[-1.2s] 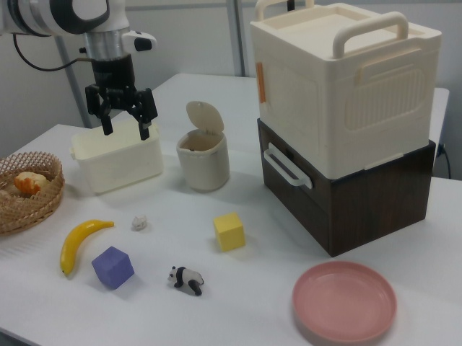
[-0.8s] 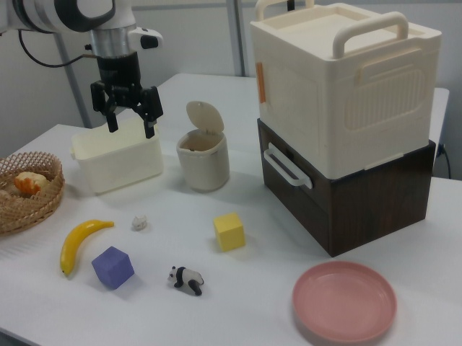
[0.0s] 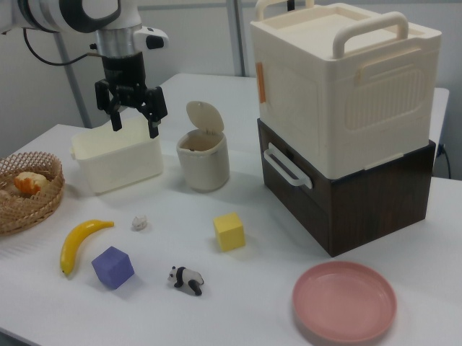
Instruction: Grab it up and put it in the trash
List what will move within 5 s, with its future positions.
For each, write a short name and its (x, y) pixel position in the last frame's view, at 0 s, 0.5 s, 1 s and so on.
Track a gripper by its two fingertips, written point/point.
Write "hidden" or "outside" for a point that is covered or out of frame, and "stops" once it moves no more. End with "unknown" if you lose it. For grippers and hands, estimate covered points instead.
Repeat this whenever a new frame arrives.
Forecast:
crumpled white paper ball: (139, 223) (139, 223) (139, 223) (139, 223) (139, 223) (139, 223) (139, 223) (138, 223) (149, 197) (162, 167) (175, 136)
robot gripper: (117, 130)/(154, 138) (117, 130)/(155, 138) (118, 130)/(155, 137) (118, 131)/(156, 136) (117, 150)/(153, 154) (115, 182)/(149, 184) (117, 208)/(147, 209) (127, 222)/(147, 224) (141, 199)/(157, 201) (157, 169)/(169, 170) (173, 138)/(181, 139)

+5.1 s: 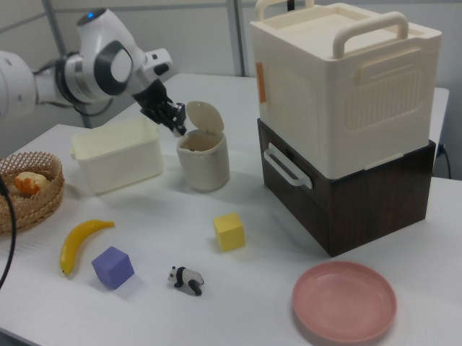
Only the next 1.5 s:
robot gripper: (175, 133)/(183, 133) (184, 129)/(203, 134) (154, 134)/(177, 139) (123, 138)/(151, 145)

